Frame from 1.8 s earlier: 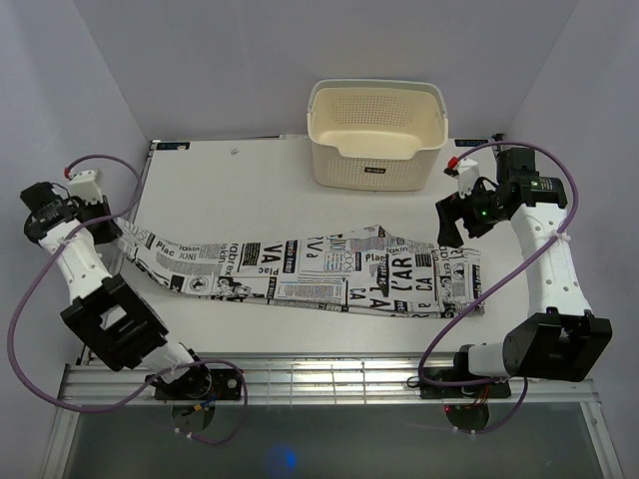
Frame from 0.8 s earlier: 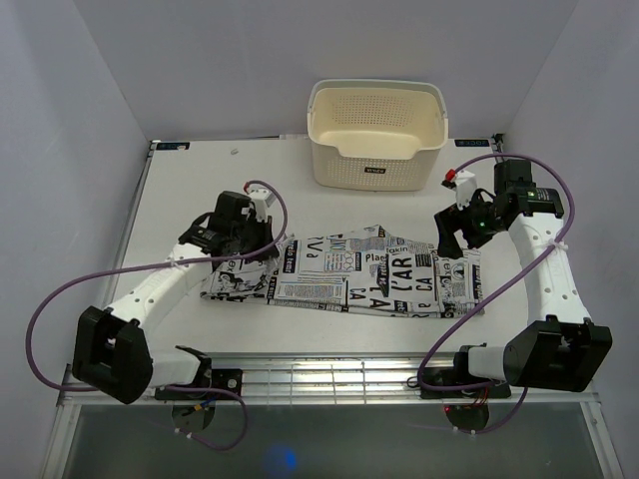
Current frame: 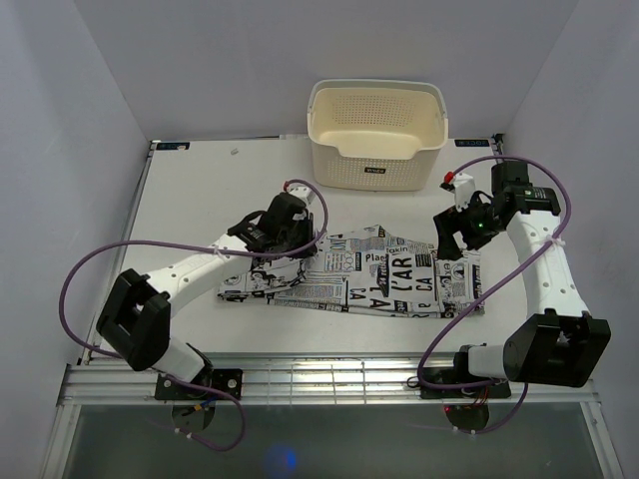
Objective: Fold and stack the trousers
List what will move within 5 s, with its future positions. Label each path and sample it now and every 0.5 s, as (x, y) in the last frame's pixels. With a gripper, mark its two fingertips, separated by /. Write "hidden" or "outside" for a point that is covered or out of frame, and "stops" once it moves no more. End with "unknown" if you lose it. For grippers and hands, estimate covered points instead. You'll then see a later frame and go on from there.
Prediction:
robot's left gripper: (315, 249)/(315, 249) (329, 268)/(329, 268) (332, 267)/(340, 268) (310, 232)/(326, 242) (231, 249)/(239, 246) (231, 262)/(240, 258) (230, 262)/(239, 258) (229, 262)/(239, 258) (232, 261)/(239, 258) (246, 268)/(250, 265) (247, 269)/(253, 264)
robot's right gripper: (439, 255)/(463, 241) (439, 255)/(462, 241) (438, 258)/(461, 244) (427, 252)/(448, 239) (358, 252)/(370, 242) (338, 256)/(349, 253) (330, 244)/(340, 242) (334, 247)/(334, 247) (339, 244)/(339, 244) (344, 253)/(345, 252) (332, 244)/(347, 234)

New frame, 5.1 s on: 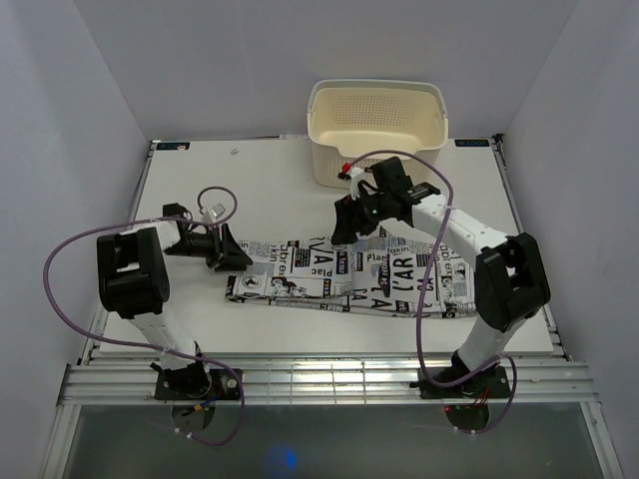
newspaper-print trousers: (356, 273) (356, 273) (356, 272) (355, 271) (355, 270) (351, 269) (330, 265) (321, 259) (335, 261) (348, 262) (352, 262)
robot's left gripper: (247, 266)/(252, 261) (251, 249)/(255, 244) (238, 241)/(245, 234) (212, 267)/(224, 263) (230, 271)/(237, 263) (237, 268)/(238, 265) (207, 240)/(207, 240) (212, 219)/(212, 219) (248, 218)/(248, 218) (318, 211)/(318, 211) (367, 237)/(367, 237)
robot's right gripper: (331, 242)/(344, 233) (328, 275)/(335, 271) (327, 273)/(335, 268) (371, 230)/(386, 220) (473, 260)/(495, 260) (493, 281)/(512, 285) (479, 274)/(494, 280) (430, 268)/(442, 275) (421, 277)/(422, 278) stops

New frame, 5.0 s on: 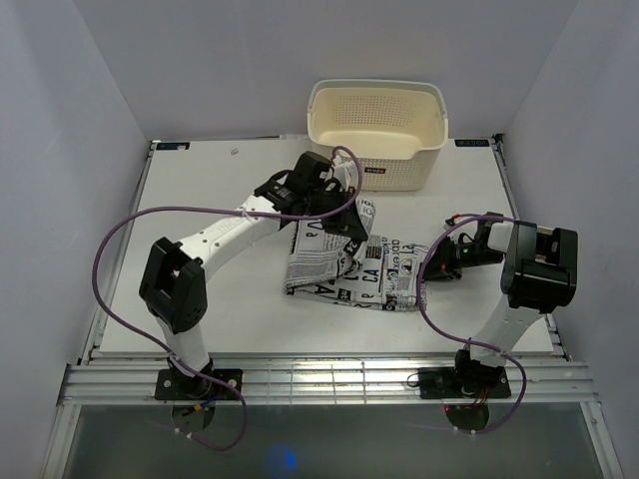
newspaper-print trousers: (352, 261) (356, 263) (358, 264) (359, 265) (362, 265) (362, 265) (362, 265) (362, 265) (363, 265) (364, 265) (341, 254)
robot's left gripper: (367, 237)/(367, 237) (393, 255)/(393, 255) (407, 261)/(407, 261) (416, 271)/(416, 271) (410, 271)/(427, 272) (338, 225)/(357, 226) (323, 247)/(333, 246) (321, 271)/(332, 267) (328, 253)/(338, 256) (322, 287)/(333, 284) (260, 249)/(281, 247)
robot's right gripper: (418, 277)/(418, 277) (417, 277)/(417, 277) (417, 277)/(417, 277) (416, 277)/(416, 277) (417, 277)/(418, 277) (458, 241)/(476, 243) (406, 263)/(421, 260) (409, 280)/(426, 280) (409, 263)/(419, 258) (407, 297)/(415, 296) (372, 299)/(381, 294)

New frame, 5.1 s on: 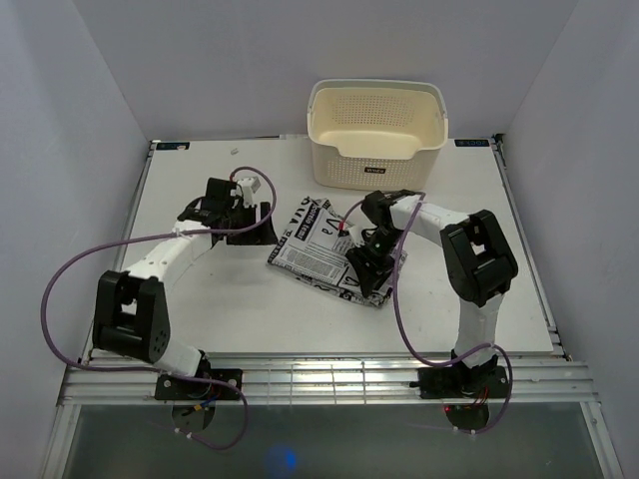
newspaper-print trousers: (334, 251) (328, 248) (326, 229) (278, 206) (229, 183) (204, 170) (202, 165) (200, 161) stops
robot's left gripper: (254, 241)/(278, 241) (302, 235)/(328, 251) (311, 249)/(338, 255) (227, 224)/(253, 221) (200, 195)/(226, 194) (194, 180)/(219, 181) (192, 175)/(217, 174) (190, 171)/(216, 172) (180, 150)/(208, 153) (143, 62)/(181, 66) (192, 204)/(222, 206)
robot's right gripper: (365, 296)/(374, 290) (393, 235)/(413, 222) (421, 256)/(442, 249) (421, 252)/(442, 245) (422, 253)/(442, 246) (423, 254)/(445, 247) (424, 254)/(445, 247) (423, 255)/(444, 249) (420, 260)/(441, 254) (421, 257)/(443, 248) (420, 270)/(442, 260)

